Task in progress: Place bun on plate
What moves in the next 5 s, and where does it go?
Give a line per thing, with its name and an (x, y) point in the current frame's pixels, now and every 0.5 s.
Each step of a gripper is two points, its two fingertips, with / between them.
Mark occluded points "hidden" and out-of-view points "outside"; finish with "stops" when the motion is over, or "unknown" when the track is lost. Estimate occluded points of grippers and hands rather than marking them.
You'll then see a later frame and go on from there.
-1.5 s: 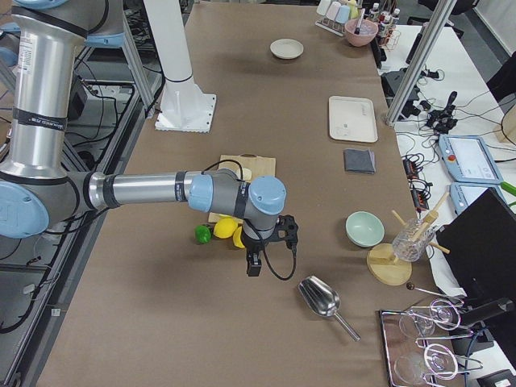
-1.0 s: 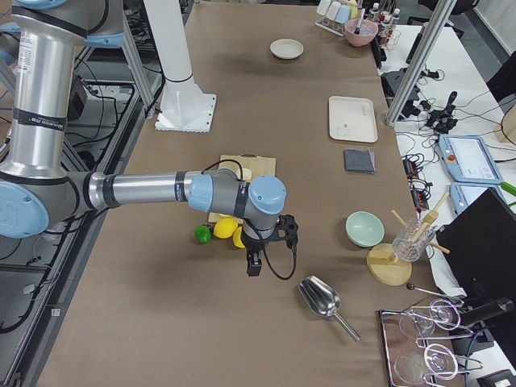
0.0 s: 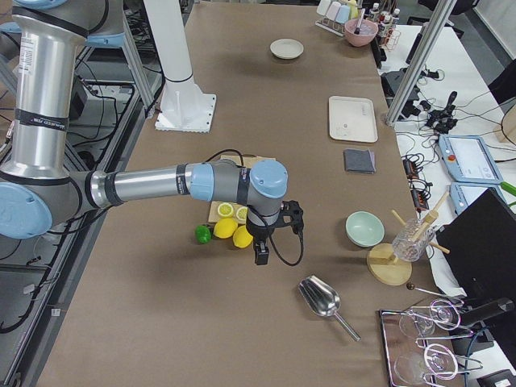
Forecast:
robot's left gripper: outside outside outside outside outside (300, 6)/(296, 13) (295, 17)/(291, 23) (290, 31)/(287, 36) (288, 37)/(286, 42) (287, 39)/(286, 42) (286, 41)/(285, 44)
robot's right gripper: (254, 234)/(258, 261) (263, 224)/(269, 251) (278, 217)/(287, 245) (281, 223)/(289, 251) (268, 229)/(275, 258) (271, 225)/(274, 252) (274, 214)/(275, 238) (275, 206)/(275, 229) stops

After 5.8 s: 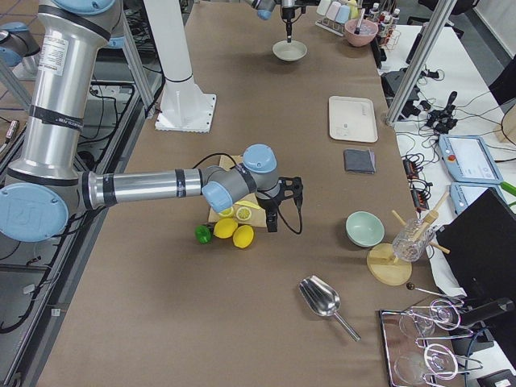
round cream plate: (289, 51) (288, 62) (284, 76) (274, 96) (267, 109) (266, 111) stops
robot's left gripper: (289, 44)/(289, 45) (290, 52)/(290, 52) (282, 71)/(282, 71) (271, 93)/(271, 93) (265, 101)/(265, 101) (265, 101)/(265, 102) (268, 93)/(268, 97) (281, 66)/(282, 72) (291, 43)/(290, 48) (295, 33)/(293, 38) (295, 32)/(293, 38)
robot's right gripper: (274, 206)/(275, 229) (274, 206)/(275, 229) (274, 206)/(275, 229) (274, 206)/(274, 229) (273, 206)/(274, 229) (273, 207)/(274, 230) (275, 199)/(274, 222) (271, 182)/(268, 204) (262, 171)/(258, 190) (252, 162)/(247, 179) (246, 166)/(243, 180)

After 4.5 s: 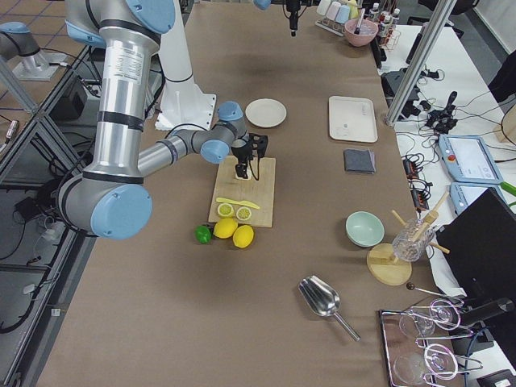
pale bun: (244, 174) (243, 174) (247, 162) (253, 144) (259, 125) (261, 120) (262, 117) stops
robot's left gripper: (295, 32)/(293, 38) (295, 32)/(293, 38) (295, 32)/(293, 38) (295, 32)/(293, 38) (296, 29)/(294, 35) (299, 8)/(297, 16) outside/(297, 7) outside/(296, 7) outside/(296, 7) outside/(291, 6) outside/(288, 2)
robot's right gripper: (251, 161)/(246, 179) (246, 166)/(242, 180) (244, 172)/(243, 180) (251, 164)/(251, 165) (263, 127)/(262, 128) (267, 107)/(267, 108) (264, 107)/(263, 109) (264, 103)/(260, 111) (267, 97)/(261, 109) (284, 99)/(279, 111) (304, 118)/(301, 132)

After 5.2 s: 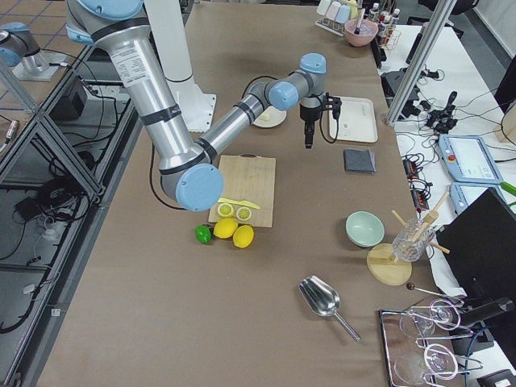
robot's right gripper: (309, 132)/(308, 148) (300, 185)/(301, 207) (279, 224)/(278, 249) (272, 231)/(274, 256) (270, 237)/(271, 263) (268, 241)/(269, 267) (266, 243)/(267, 269) (259, 249)/(258, 275) (255, 252)/(254, 278) (258, 249)/(256, 276) (259, 247)/(258, 273)

